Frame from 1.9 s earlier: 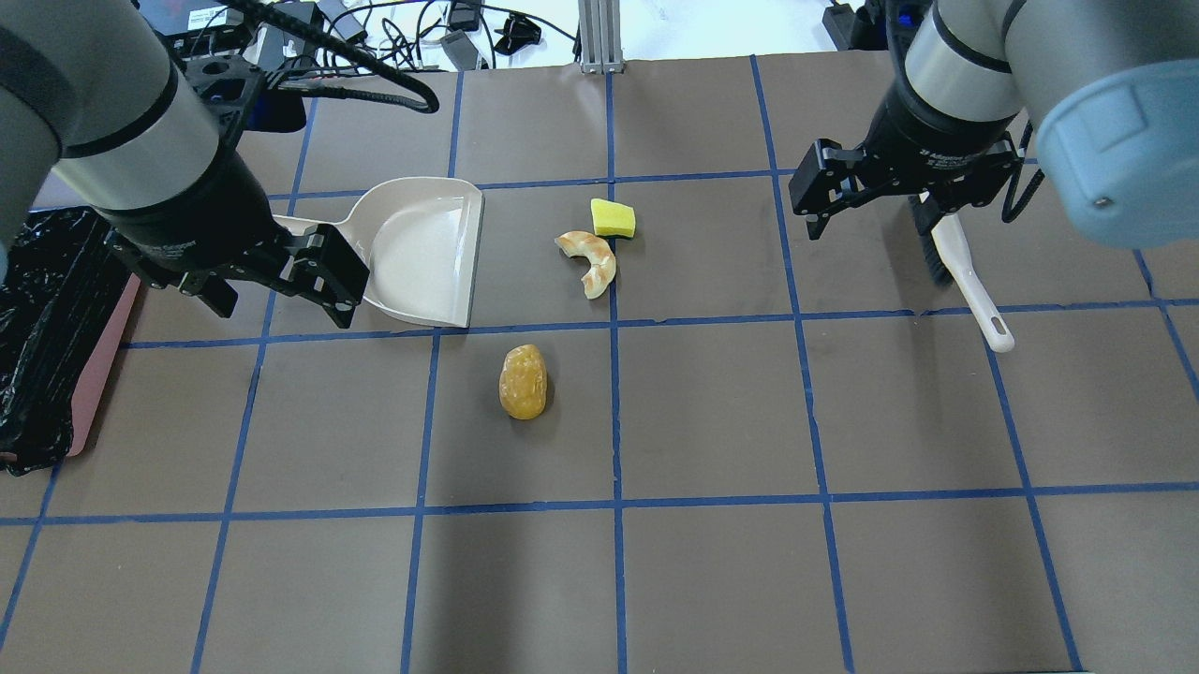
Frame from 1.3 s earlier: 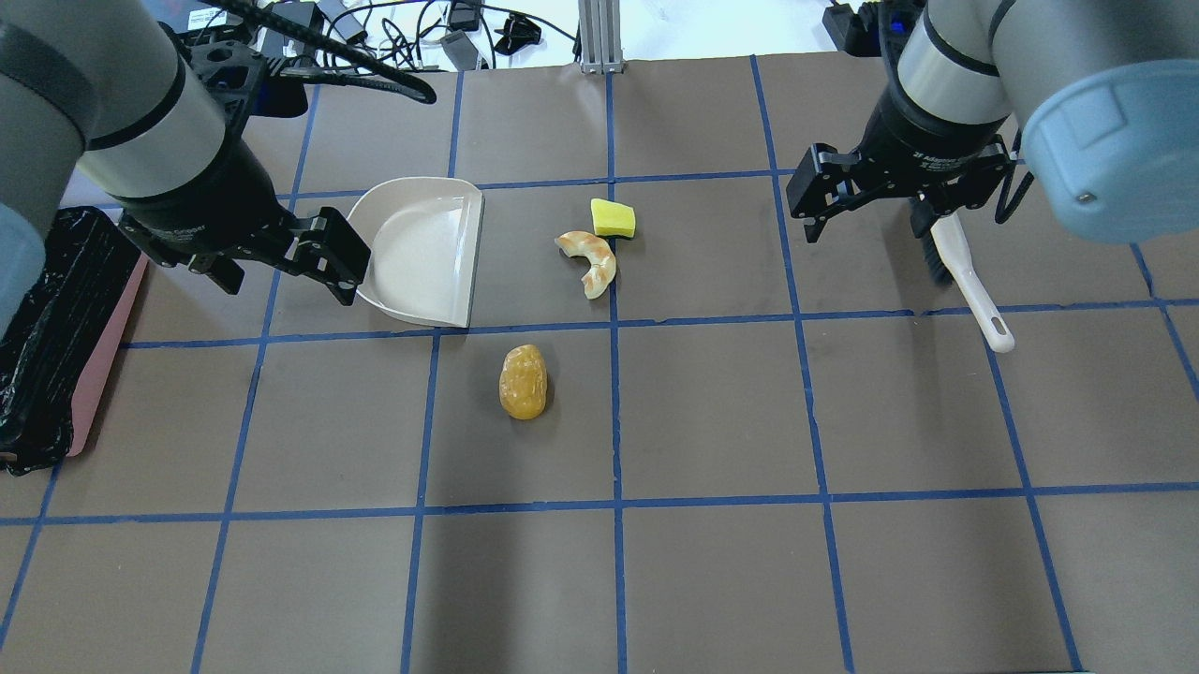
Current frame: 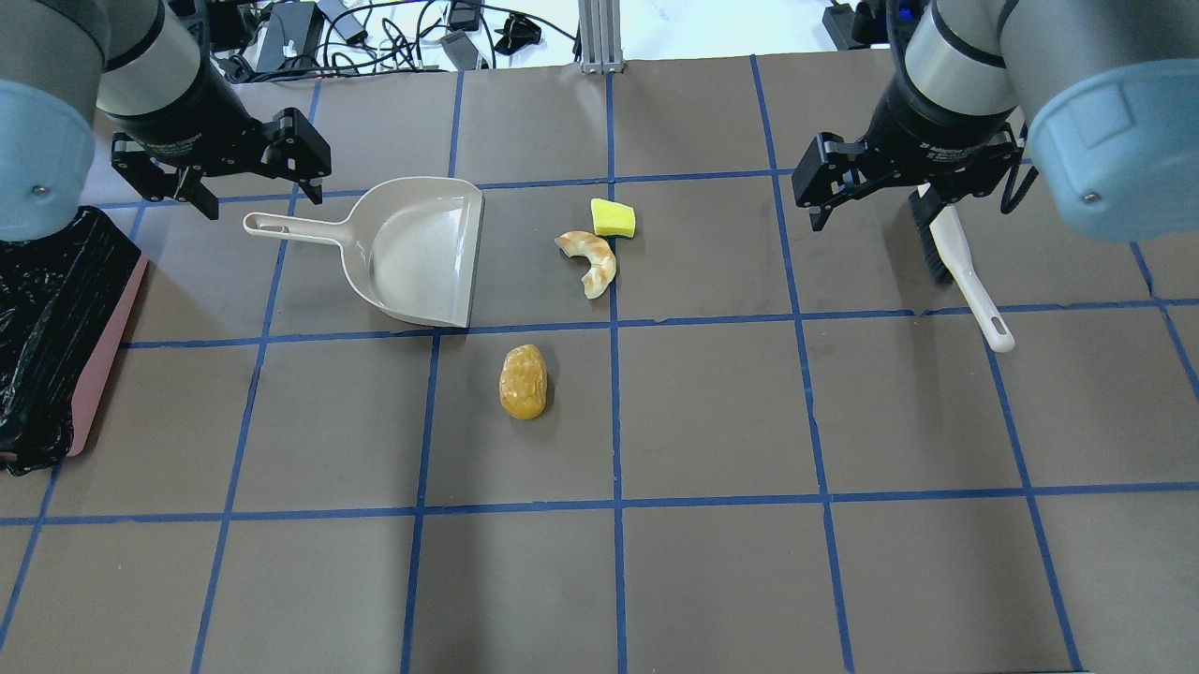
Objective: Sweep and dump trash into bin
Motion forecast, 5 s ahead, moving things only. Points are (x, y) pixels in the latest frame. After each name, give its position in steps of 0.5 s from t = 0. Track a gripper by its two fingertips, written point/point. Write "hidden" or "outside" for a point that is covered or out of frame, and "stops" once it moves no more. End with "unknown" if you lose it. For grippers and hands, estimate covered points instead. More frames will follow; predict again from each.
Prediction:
robot's left gripper: (222, 214)/(316, 199) (197, 202)/(280, 162) (186, 186)/(259, 136) (188, 250)/(242, 193) (223, 232)/(247, 177) (262, 215)/(273, 162) (260, 217)/(277, 166) (296, 245)/(310, 195) (308, 258)/(320, 207) (305, 260)/(315, 218) (310, 251)/(314, 233)
robot's right gripper: (818, 222)/(916, 218) (848, 218)/(945, 210) (895, 232)/(983, 222) (946, 279)/(1026, 267) (978, 323)/(1053, 311) (987, 315)/(1063, 303) (973, 313)/(1047, 305) (955, 314)/(1026, 311) (955, 310)/(1013, 308) (948, 327)/(1006, 324) (959, 324)/(996, 323)

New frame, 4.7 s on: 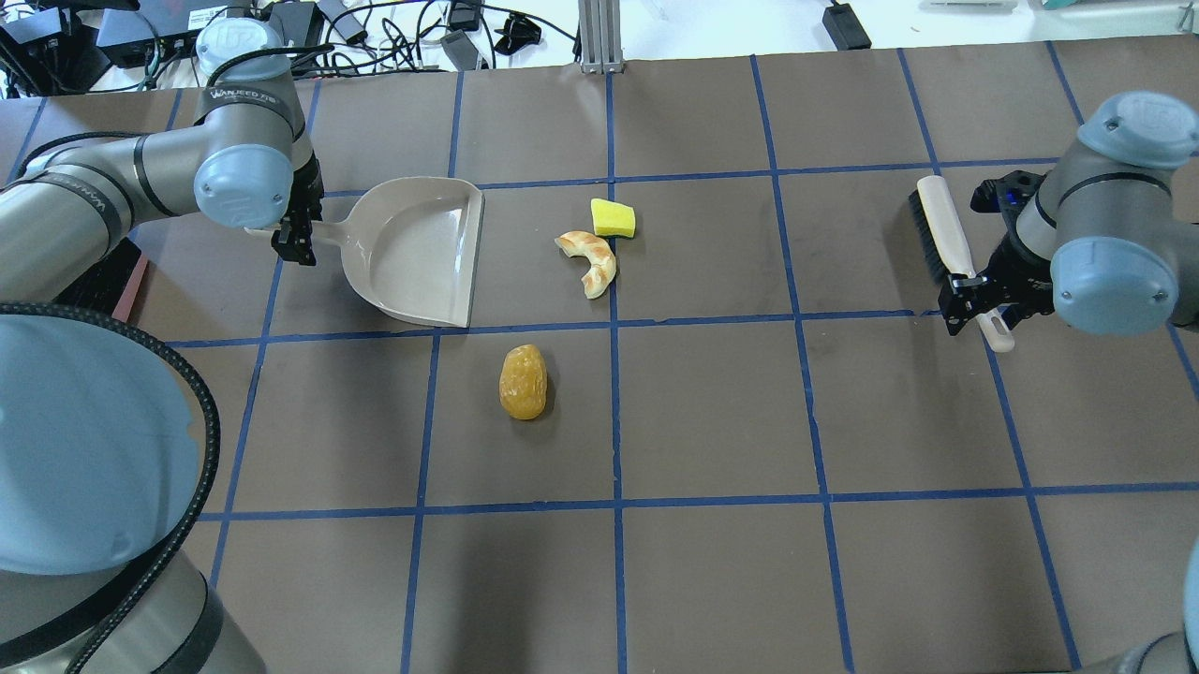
beige dustpan: (401, 249) (417, 233) (433, 217) (450, 207) (466, 222) (479, 228) (499, 248) (503, 249) (504, 245) (512, 245) (522, 240)
white hand brush with black bristles: (955, 255) (955, 255) (954, 255) (954, 253) (950, 243) (891, 218) (794, 230) (719, 250) (653, 266) (600, 266) (585, 264)
yellow sponge piece: (613, 219) (613, 219) (613, 219) (613, 219) (613, 219) (613, 219) (613, 219) (613, 219) (613, 219) (529, 222) (515, 231)
curved croissant: (590, 262) (590, 262) (590, 262) (590, 262) (590, 262) (590, 262) (601, 266) (601, 265) (601, 264) (575, 256) (558, 253)
robot's left gripper: (308, 265)/(317, 231) (307, 239)/(310, 220) (324, 216)/(327, 197) (361, 214)/(364, 197) (377, 226)/(379, 209) (389, 232)/(391, 214) (408, 253)/(410, 235) (413, 255)/(414, 237) (415, 252)/(416, 234) (423, 254)/(424, 236) (437, 251)/(438, 233)
robot's right gripper: (950, 327)/(1003, 326) (960, 322)/(997, 321) (961, 325)/(995, 324) (969, 323)/(989, 322) (965, 314)/(986, 312) (910, 286)/(930, 283) (804, 296)/(824, 293) (723, 319)/(743, 317) (647, 331)/(666, 332) (593, 329)/(612, 331) (563, 338)/(582, 341)

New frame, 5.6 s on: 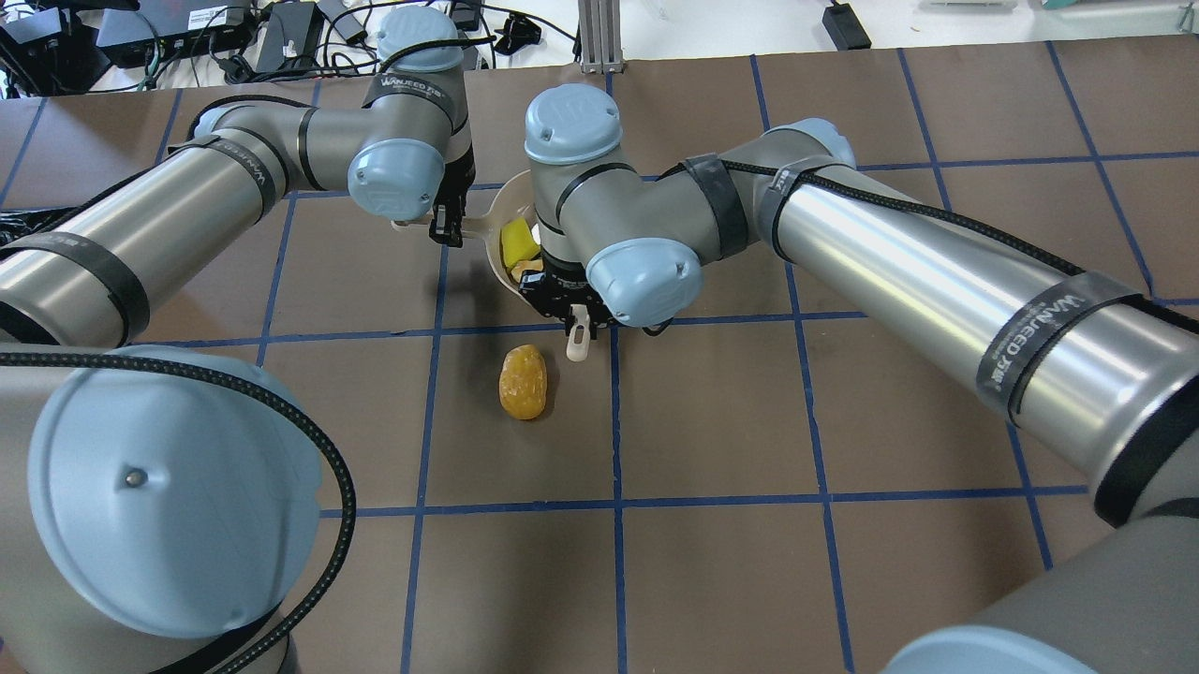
beige dustpan: (534, 232) (517, 219) (456, 198) (401, 241) (367, 298) (372, 340) (403, 363) (420, 376) (439, 375) (472, 363) (507, 350)
white hand brush with black bristles: (579, 262) (649, 240) (713, 248) (743, 300) (742, 364) (699, 423) (649, 461) (617, 471) (573, 461) (534, 441) (496, 420)
yellow sponge piece: (519, 241) (496, 225) (433, 205) (377, 246) (342, 302) (345, 344) (375, 366) (396, 380) (414, 380) hidden hidden
curved croissant: (541, 251) (521, 234) (461, 216) (405, 258) (371, 314) (375, 355) (405, 378) (426, 391) (444, 390) hidden hidden
yellow-brown potato: (523, 382) (523, 382) (523, 382) (523, 382) (523, 382) (523, 382) (523, 382) (523, 382) hidden hidden (491, 328)
robot's left gripper: (455, 246)/(458, 227) (429, 231)/(432, 212) (367, 209)/(371, 189) (284, 229)/(291, 209) (265, 307)/(272, 287) (261, 349)/(265, 328) (296, 374)/(299, 352) (319, 391)/(322, 370) (337, 390)/(340, 368) (354, 385)/(357, 363) (406, 366)/(410, 344)
robot's right gripper: (573, 331)/(592, 333) (650, 310)/(671, 310) (715, 316)/(736, 316) (747, 359)/(770, 358) (746, 433)/(770, 434) (693, 487)/(716, 489) (642, 524)/(665, 525) (604, 539)/(627, 540) (554, 534)/(575, 537) (485, 497)/(507, 500) (473, 495)/(496, 497)

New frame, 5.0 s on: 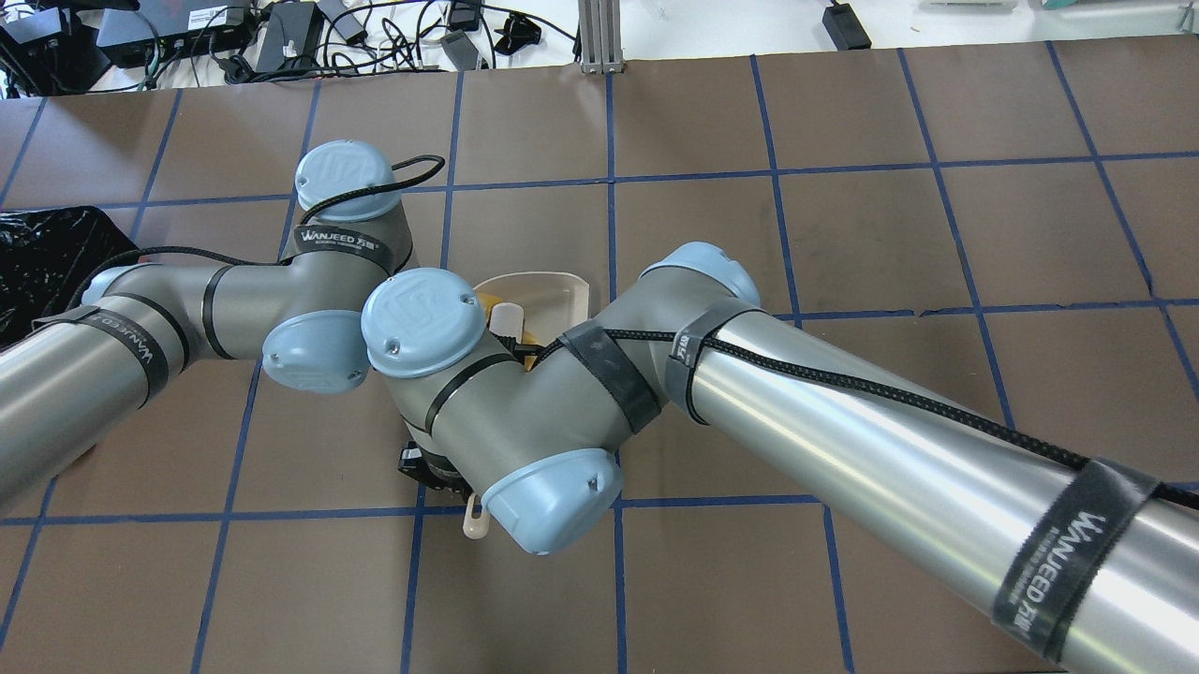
beige dustpan: (508, 350) (499, 342) (443, 313) (344, 272) (213, 243) (84, 269) (7, 281) (0, 278) hidden hidden hidden
white hand brush with black bristles: (495, 419) (528, 418) (578, 391) (691, 326) (795, 255) (884, 217) (950, 205) (975, 232) (973, 250) (968, 246) (963, 244)
yellow sponge piece: hidden hidden (403, 316) (320, 287) (189, 263) (49, 285) hidden hidden hidden hidden hidden
curved croissant: hidden hidden (435, 318) (352, 287) (219, 265) (78, 291) hidden hidden hidden hidden hidden
yellow-brown potato: (491, 328) (504, 339) (415, 289) (304, 243) (169, 218) (38, 240) hidden hidden hidden hidden hidden
robot's left gripper: (407, 366)/(411, 344) (411, 356)/(416, 335) (351, 318)/(358, 297) (248, 279)/(256, 258) (107, 257)/(117, 234) outside outside outside outside outside outside
robot's right gripper: (475, 495)/(498, 497) (550, 512)/(574, 510) (595, 496)/(619, 493) (699, 406)/(724, 403) (801, 332)/(826, 329) (903, 295)/(928, 292) (969, 278)/(992, 275) (1000, 304)/(1023, 302) (991, 317)/(1013, 316) (984, 313)/(1006, 312) (971, 314)/(992, 313)

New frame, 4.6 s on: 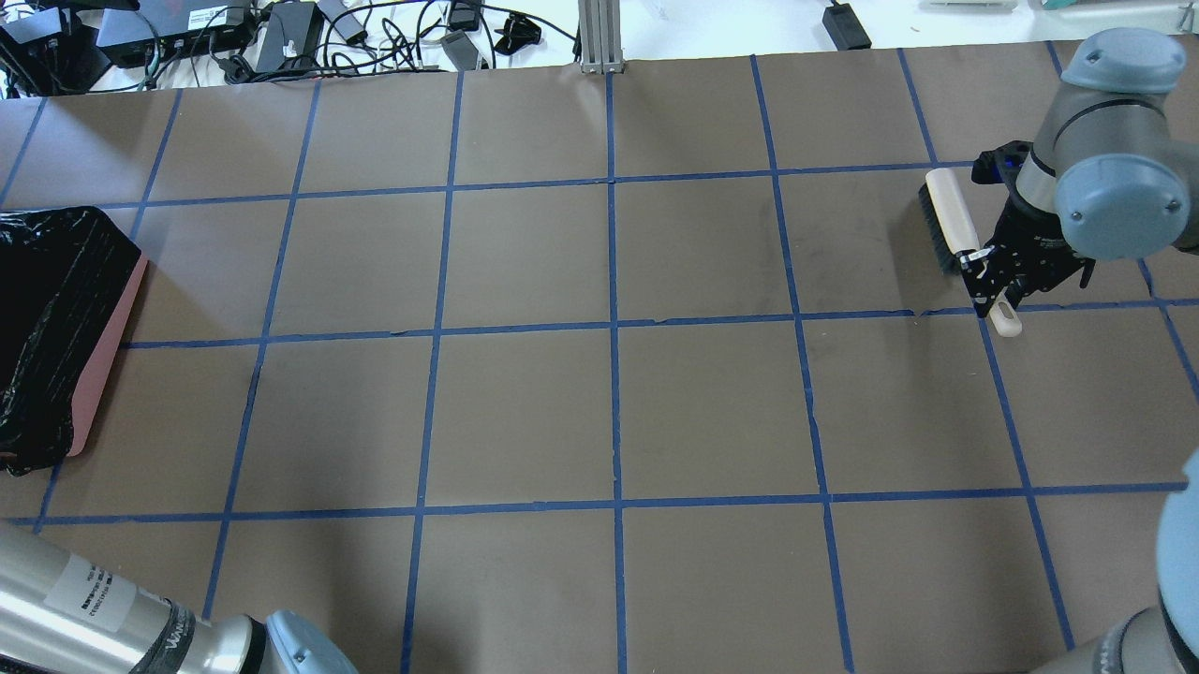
robot's right gripper: (982, 313)/(1003, 311) (971, 314)/(992, 312) (970, 310)/(991, 308) (967, 311)/(988, 309) (967, 308)/(987, 307) (966, 309)/(987, 307) (962, 309)/(991, 307) (949, 304)/(1017, 297) (964, 279)/(1039, 270) (982, 258)/(1065, 249) (990, 218)/(1084, 210)

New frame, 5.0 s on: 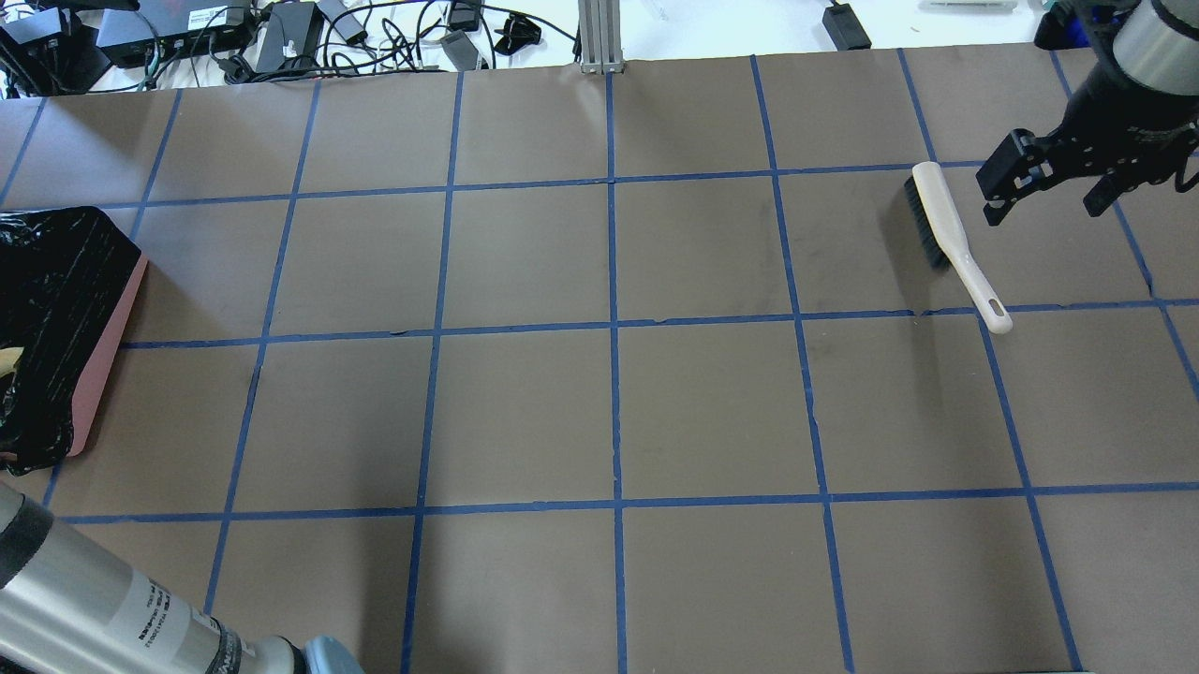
beige dustpan: hidden hidden hidden hidden hidden hidden (11, 198) (81, 204) (152, 211) (241, 210) (295, 195)
robot's left gripper: outside outside outside outside outside outside outside outside (47, 157)/(69, 141) (144, 180)/(159, 163) (195, 189)/(204, 171)
robot's right gripper: (989, 218)/(1083, 210) (942, 212)/(1038, 207) (881, 220)/(978, 215) (851, 227)/(949, 221) (845, 233)/(942, 229) (846, 233)/(944, 229) (844, 232)/(943, 230) (819, 237)/(918, 235) (833, 237)/(934, 232) (836, 240)/(937, 232) (824, 235)/(923, 229)

